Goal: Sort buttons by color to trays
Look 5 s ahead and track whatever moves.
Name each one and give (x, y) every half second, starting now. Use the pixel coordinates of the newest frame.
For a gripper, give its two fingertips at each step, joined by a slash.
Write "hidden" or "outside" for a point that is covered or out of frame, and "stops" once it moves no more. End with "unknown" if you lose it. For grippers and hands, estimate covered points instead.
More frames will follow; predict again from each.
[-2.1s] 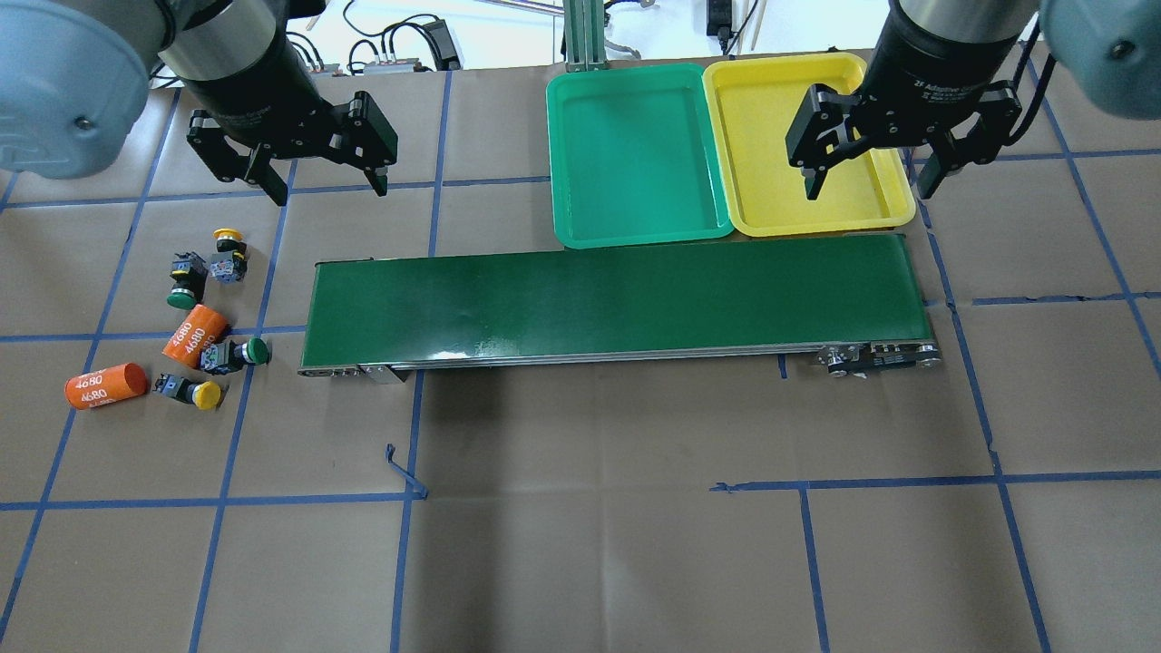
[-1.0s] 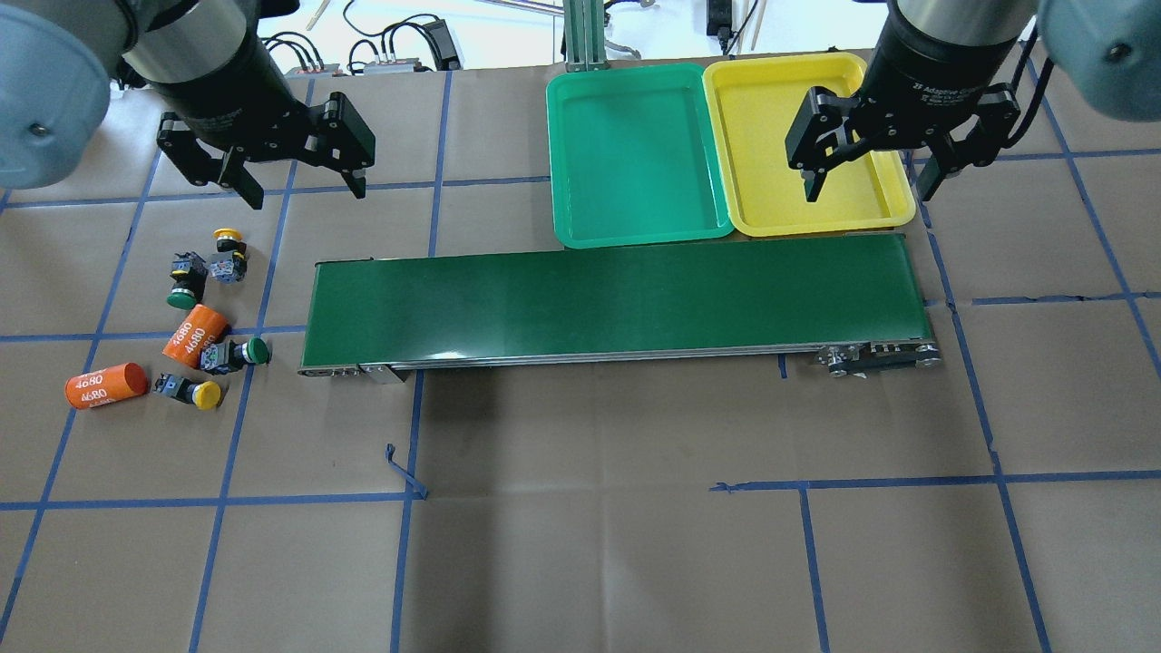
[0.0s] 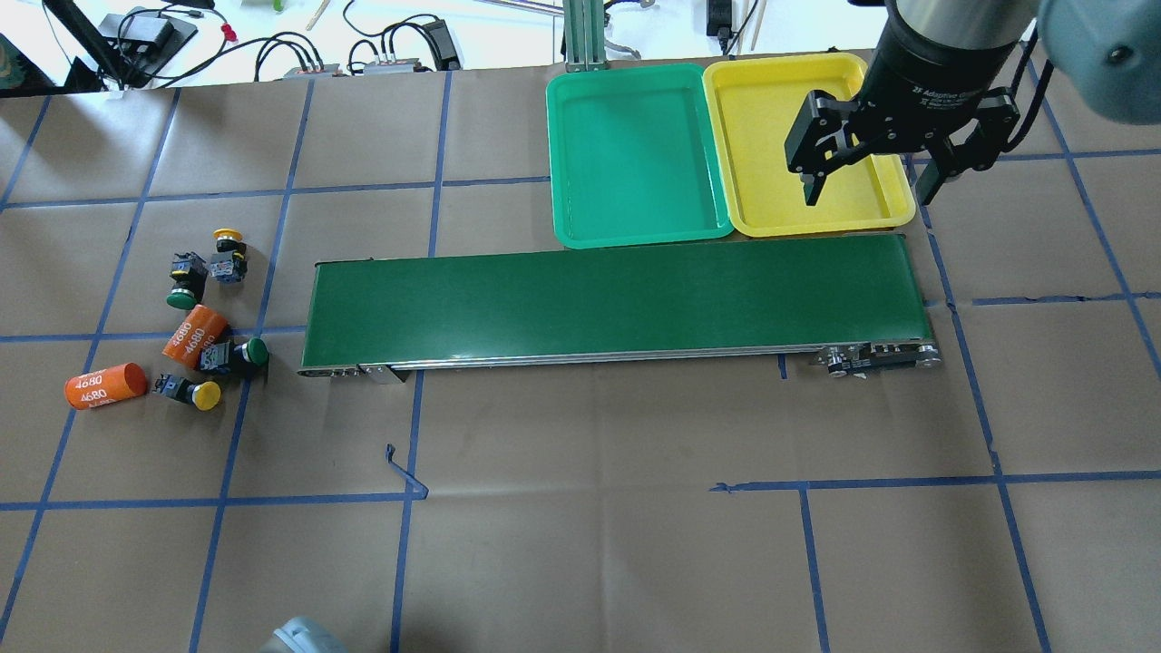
orange cylinder marked 4680: (105, 385) (105, 385) (105, 385) (105, 385) (105, 385) (105, 385) (103, 380) (98, 349) (168, 294) (283, 275) (360, 295)
robot's left gripper: outside outside outside (49, 342)/(48, 398) (82, 353)/(79, 408) (98, 359)/(93, 414) (112, 361)/(106, 404) (99, 341)/(92, 372) (171, 281)/(160, 311) (297, 261)/(290, 291) (357, 290)/(353, 321)

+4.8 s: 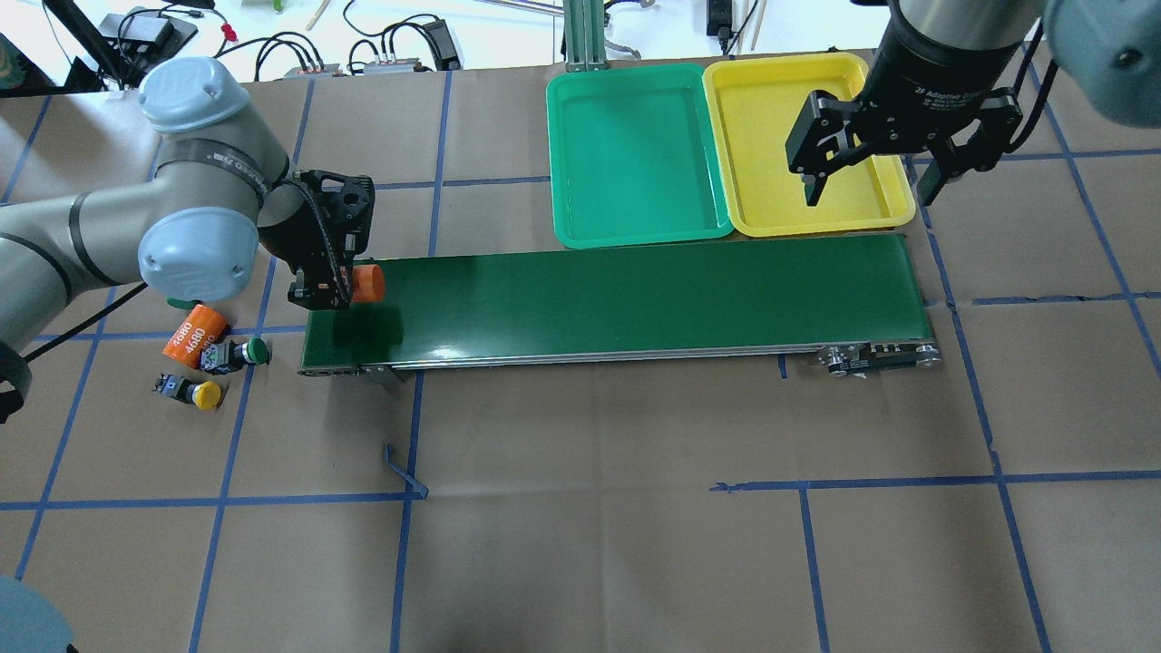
orange cylinder marked 4680: (350, 285) (377, 311) (408, 309) (445, 308) (480, 305) (514, 304) (548, 302) (585, 300) (620, 299) (656, 297) (694, 296)
green push button: (234, 354) (234, 354) (234, 354) (234, 354) (234, 354) (232, 350) (234, 340) (284, 308) (345, 305) (381, 313) (412, 312)
robot's left gripper: (346, 275)/(341, 306) (357, 291)/(352, 333) (284, 268)/(288, 327) (215, 297)/(215, 353) (240, 329)/(228, 383) (256, 340)/(246, 379) (252, 335)/(248, 355) (293, 301)/(290, 322) (365, 295)/(365, 315) (374, 278)/(375, 318) (286, 255)/(297, 312)
robot's right gripper: (814, 198)/(917, 198) (811, 217)/(906, 200) (792, 271)/(852, 220) (748, 311)/(764, 240) (742, 283)/(735, 207) (745, 297)/(735, 221) (748, 300)/(738, 223) stops

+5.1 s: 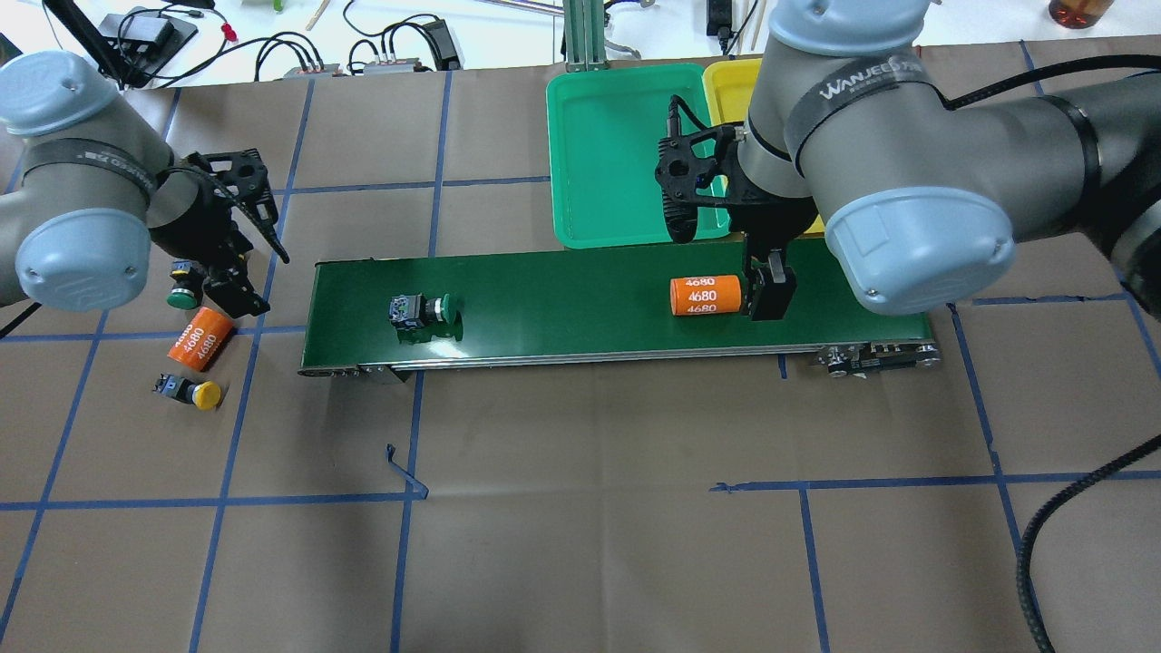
orange cylinder marked 4680: (706, 296) (741, 294) (779, 292) (817, 290) (845, 288) hidden hidden hidden (993, 320) (1000, 329) (1007, 338)
orange cylinder marked 4680: (201, 337) (201, 337) (201, 337) (199, 337) (197, 329) (226, 307) (295, 309) (364, 311) (418, 311) (453, 310) (488, 309)
green push button: (421, 312) (458, 310) (495, 307) (529, 306) (557, 305) hidden hidden hidden (674, 262) (660, 222) (646, 182)
robot's left gripper: (250, 254)/(266, 309) (165, 270)/(198, 315) (169, 303)/(202, 341) (188, 324)/(216, 356) (188, 324)/(204, 344) (239, 291)/(249, 316) (345, 287)/(344, 317) (391, 297)/(386, 328) (370, 282)/(365, 329) (256, 287)/(263, 333) (202, 325)/(201, 374)
robot's right gripper: (749, 308)/(739, 232) (750, 314)/(740, 238) (749, 314)/(740, 238) (725, 299)/(718, 226) (609, 298)/(610, 231) (592, 330)/(591, 269) (646, 333)/(642, 276) (670, 313)/(668, 285) (690, 255)/(687, 228) (666, 180)/(662, 153) (653, 174)/(647, 118)

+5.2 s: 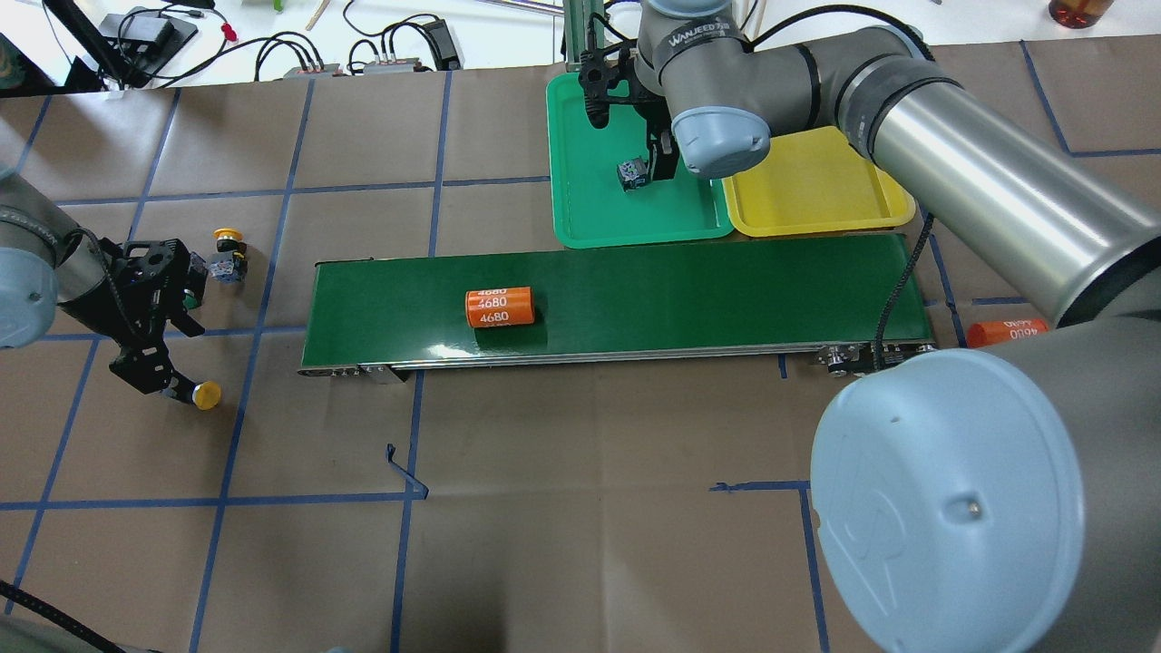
orange cylinder marked 4680: (499, 308) (537, 304) (571, 303) (609, 301) (647, 299) (685, 298) (722, 296) (760, 294) (799, 292) (837, 291) (877, 289)
yellow push button: (187, 390) (187, 390) (187, 390) (188, 387) (189, 383) (237, 346) (293, 305) (337, 299) (378, 302) (419, 304) (457, 303)
robot's left gripper: (198, 338)/(190, 389) (182, 368)/(153, 421) (178, 369)/(144, 422) (191, 370)/(159, 421) (195, 378)/(182, 400) (182, 344)/(171, 365) (277, 301)/(270, 321) (351, 297)/(348, 317) (344, 282)/(341, 324) (263, 241)/(266, 293) (218, 220)/(245, 262)
robot's right gripper: (657, 171)/(650, 111) (699, 200)/(691, 138) (732, 261)/(718, 193) (730, 269)/(716, 199) (729, 270)/(716, 200) (729, 270)/(716, 200) (728, 271)/(715, 201) (728, 272)/(715, 202) (728, 276)/(715, 206) (728, 283)/(715, 213) (725, 274)/(713, 204)

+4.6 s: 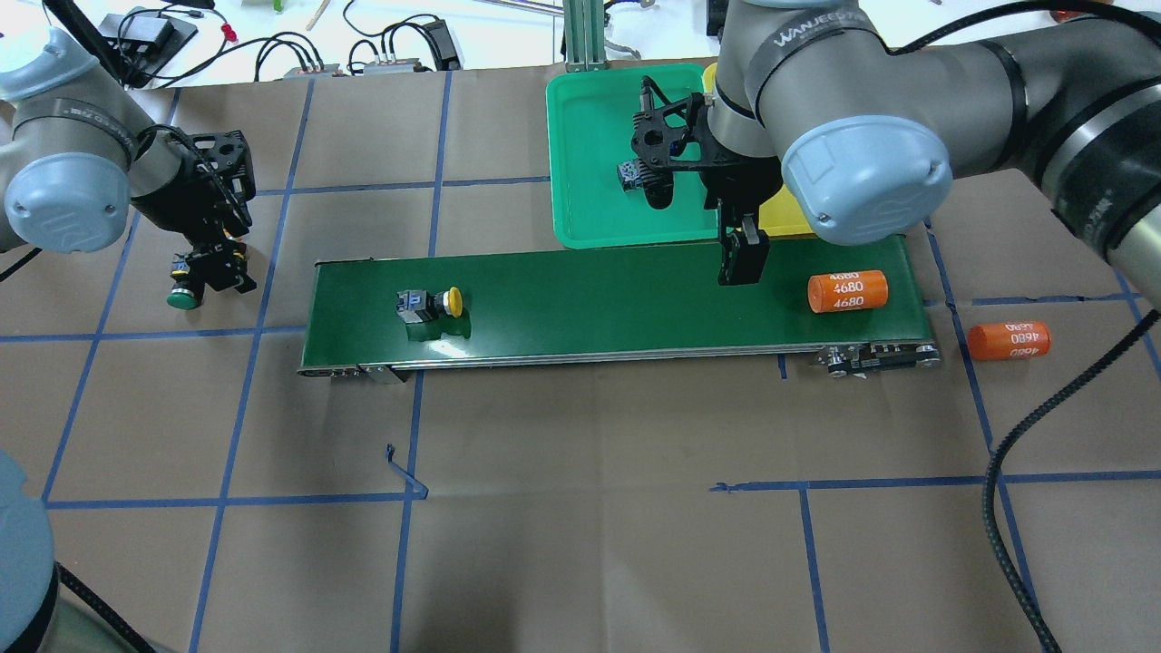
orange cylinder marked 4680: (847, 290) (888, 288) (926, 292) (988, 304) hidden hidden hidden (994, 305) stops
yellow push button: (430, 305) (467, 303) (502, 301) (541, 299) (578, 299) (612, 298) (647, 289) (684, 280) (724, 231) (778, 168) (816, 153)
yellow push button: (229, 254) (229, 254) (229, 254) (229, 254) (227, 254) (225, 243) (272, 251) (328, 262) (374, 299) (410, 309) (441, 308)
robot's left gripper: (244, 237)/(252, 287) (215, 217)/(250, 254) (213, 232)/(264, 248) (208, 244)/(259, 256) (209, 253)/(256, 264) (221, 249)/(243, 254) (244, 225)/(265, 235) (320, 252)/(327, 273) (373, 301)/(369, 326) (374, 283)/(366, 337) (278, 266)/(292, 318)
robot's right gripper: (728, 280)/(714, 210) (724, 274)/(712, 203) (715, 280)/(705, 212) (682, 283)/(678, 218) (622, 300)/(625, 237) (608, 325)/(611, 264) (637, 319)/(635, 272) (677, 290)/(675, 265) (711, 244)/(709, 222) (780, 159)/(775, 137) (816, 157)/(811, 132)

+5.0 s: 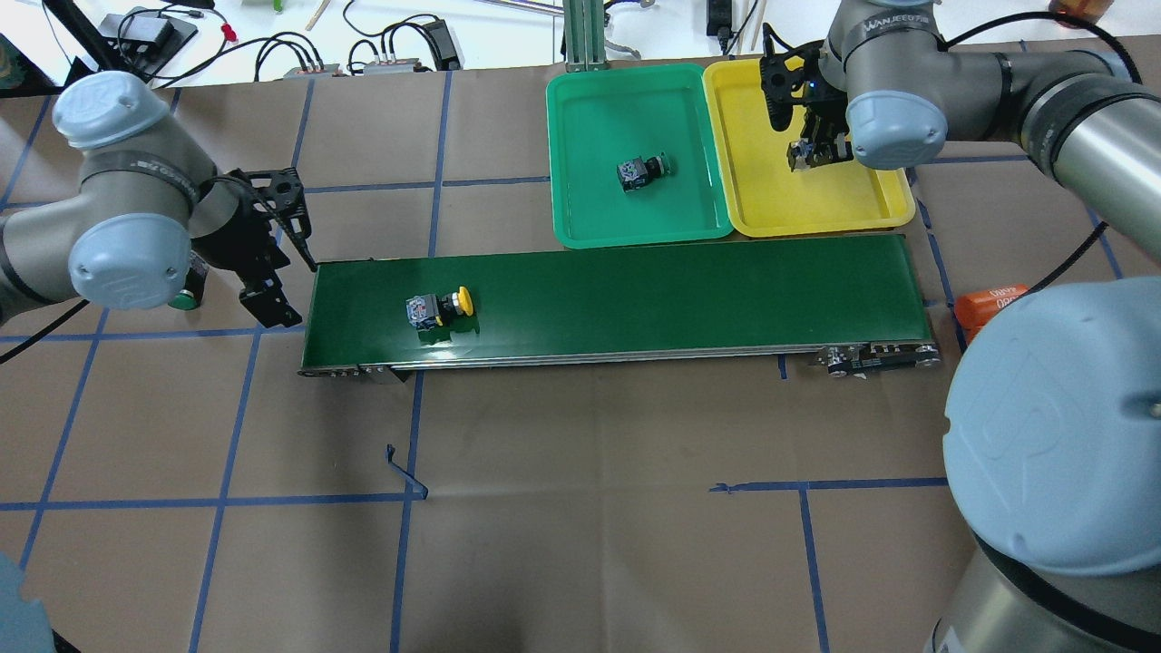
yellow push button: (439, 308) (476, 307) (511, 305) (547, 304) (583, 302) (619, 301) (658, 283) (716, 229) (807, 173) (834, 188) (835, 198)
green push button: (187, 279) (187, 279) (187, 279) (187, 279) (180, 276) (167, 269) (199, 247) (306, 257) (371, 289) (414, 307) (448, 308)
robot's left gripper: (283, 267)/(295, 319) (189, 230)/(229, 264) (147, 225)/(197, 242) (155, 252)/(203, 264) (177, 267)/(211, 276) (177, 256)/(194, 261) (211, 227)/(223, 240) (336, 240)/(339, 259) (406, 287)/(403, 307) (411, 276)/(408, 317) (373, 243)/(401, 295)
robot's right gripper: (815, 156)/(810, 132) (827, 167)/(816, 107) (743, 208)/(736, 145) (666, 272)/(665, 209) (601, 326)/(602, 265) (620, 344)/(614, 286) (667, 304)/(664, 277) (719, 253)/(716, 226) (821, 177)/(816, 151) (852, 179)/(844, 139) (858, 169)/(859, 108)

